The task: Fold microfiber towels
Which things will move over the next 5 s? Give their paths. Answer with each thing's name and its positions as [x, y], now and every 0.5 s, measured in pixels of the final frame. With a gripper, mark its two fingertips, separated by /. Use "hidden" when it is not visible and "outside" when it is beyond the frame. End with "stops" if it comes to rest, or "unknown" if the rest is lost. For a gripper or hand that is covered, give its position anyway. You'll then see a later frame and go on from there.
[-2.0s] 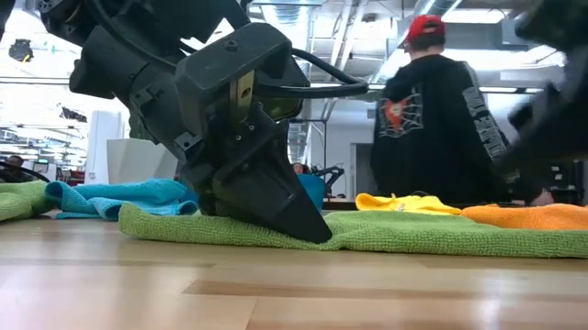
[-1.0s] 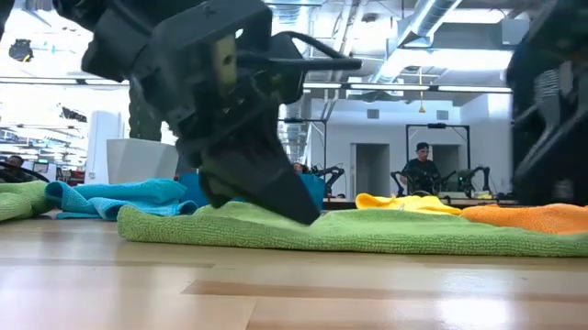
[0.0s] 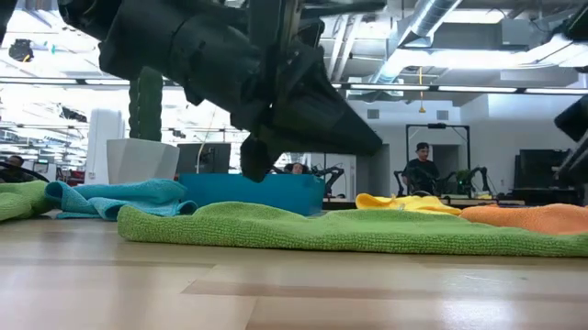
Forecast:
green microfiber towel: [367, 230] [368, 230] [369, 231] [369, 231] [367, 231] [351, 228] [339, 221] [335, 213] [332, 204] [331, 206] [331, 210]
robot's left gripper: [381, 147]/[381, 147] [387, 180]/[387, 180] [392, 176]/[392, 176] [375, 164]/[375, 164] [358, 186]/[358, 186] [356, 188]/[356, 188] [344, 202]/[344, 202] [322, 225]/[322, 225] [243, 171]/[243, 171] [227, 240]/[227, 240] [238, 237]/[238, 237]
robot's right gripper: [586, 174]/[569, 179] outside outside outside outside [529, 175]/[525, 176] [406, 142]/[404, 143] [353, 116]/[350, 118] [342, 104]/[340, 105] [333, 92]/[331, 94] [309, 133]/[307, 134]

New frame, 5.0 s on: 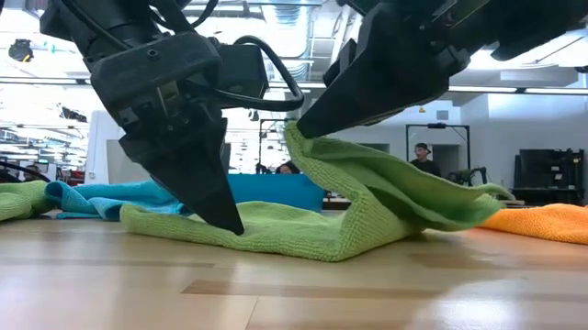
green microfiber towel: [331, 210] [332, 213] [333, 216] [336, 220] stops
robot's left gripper: [238, 237]/[238, 237] [252, 231]/[252, 231] [262, 227]/[262, 227] [268, 225]/[268, 225] [272, 222]/[272, 222] [272, 163]/[272, 163] [254, 83]/[254, 83] [331, 134]/[331, 134] [357, 165]/[357, 165] [354, 226]/[354, 226] [320, 264]/[320, 264]
robot's right gripper: [309, 133]/[307, 134] [300, 167]/[299, 168] [292, 164]/[290, 165] [285, 185]/[283, 185] [289, 218]/[285, 219] [294, 203]/[287, 208] [317, 101]/[309, 121] [469, 158]/[441, 160] [468, 228]/[438, 219] [469, 218]/[439, 212] [449, 218]/[427, 210]

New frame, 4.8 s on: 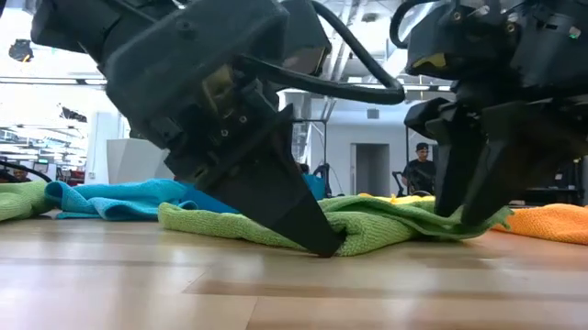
green microfiber towel: [336, 225] [336, 224] [336, 224] [336, 225] [336, 225] [336, 225] [330, 222] [318, 220] stops
robot's left gripper: [329, 257]/[329, 257] [309, 153]/[309, 153] [364, 197]/[364, 197] [348, 250]/[348, 250] [336, 260]/[336, 260] [331, 265]/[331, 265] [328, 268]/[328, 268] [327, 269]/[327, 269] stops
robot's right gripper: [465, 221]/[438, 213] [447, 217]/[427, 210] [444, 216]/[425, 209] [444, 215]/[424, 208] [478, 253]/[451, 240] [454, 247]/[447, 243] [424, 211]/[423, 211] [395, 203]/[390, 201] [362, 190]/[354, 186] [428, 111]/[411, 117] [489, 207]/[472, 205]

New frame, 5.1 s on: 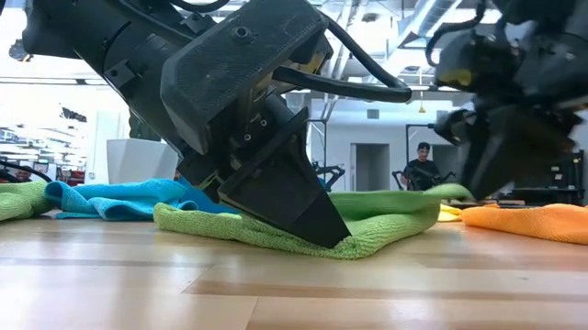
green microfiber towel: [314, 222] [300, 226] [296, 222] [296, 222] [292, 224] [288, 226] [285, 227] [277, 230] stops
robot's left gripper: [324, 273]/[324, 273] [325, 272]/[325, 272] [297, 91]/[297, 91] [215, 188]/[215, 188] [202, 214]/[202, 214] [200, 215]/[200, 215] [199, 217]/[199, 217] [199, 217]/[199, 217] [198, 215]/[198, 215] [161, 109]/[162, 108] [109, 255]/[134, 240]
robot's right gripper: [471, 200]/[455, 198] [385, 170]/[382, 171] [346, 88]/[343, 100] [252, 121]/[256, 134] [259, 247]/[266, 252] [270, 200]/[271, 208] [259, 224]/[267, 227] [256, 110]/[260, 125] [315, 262]/[316, 262] [313, 228]/[314, 233] [309, 220]/[311, 227]

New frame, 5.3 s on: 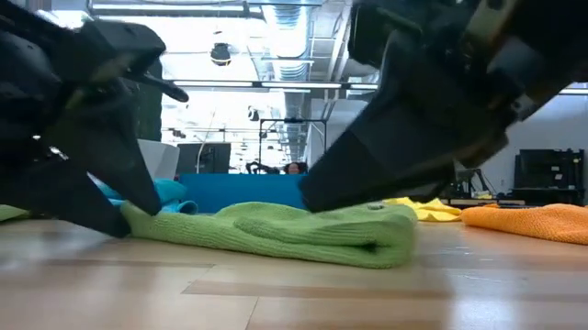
green microfiber towel: [279, 231] [283, 230] [283, 230] [294, 226] [308, 224] [331, 216] [341, 214] [357, 211] [365, 218] [380, 212] [388, 214]
robot's left gripper: [128, 235]/[156, 216] [136, 229]/[162, 212] [159, 223]/[160, 222] [177, 187]/[177, 187] [220, 173]/[220, 173] [277, 125]/[277, 125] [297, 130]/[297, 130] [362, 136]/[362, 136] [393, 183]/[393, 183] [431, 156]/[433, 154] [421, 168]/[457, 126]
robot's right gripper: [309, 192]/[311, 204] [310, 183]/[313, 196] [313, 128]/[318, 141] [324, 182]/[328, 187] [310, 241]/[316, 241] [338, 107]/[343, 120] [396, 223]/[402, 224] [387, 227]/[392, 227] [385, 228]/[390, 228] [387, 229]/[392, 228] [427, 196]/[427, 196]

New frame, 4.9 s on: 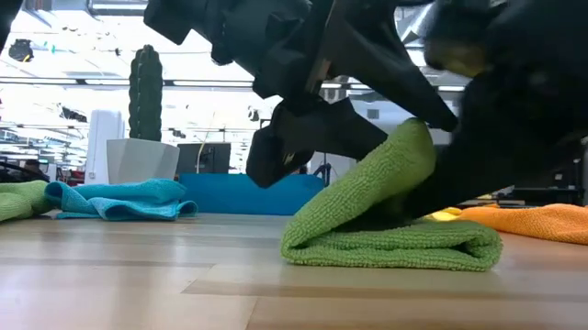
green microfiber towel: [388, 211] [390, 225] [393, 225] [411, 229] [429, 233] [442, 235] [454, 237] [462, 239] [462, 237] [461, 231] [472, 233]
robot's left gripper: [424, 165]/[454, 129] [463, 75]/outside [345, 35]/outside [356, 160]/[382, 136] [371, 185]/[390, 175] [383, 220]/[404, 212] [397, 194]/[416, 185] [419, 148]/[429, 130] [417, 222]/[425, 217] [394, 227]/[404, 224] [405, 220]/[416, 213]
robot's right gripper: [410, 211]/[411, 210] [408, 147]/[410, 152] [415, 207]/[413, 215] [471, 175]/[465, 188] [465, 153]/[462, 166] [528, 255]/[521, 256] [552, 265]/[541, 265] [563, 255]/[549, 258] [585, 259]/[566, 261] outside [555, 28]/[540, 79]

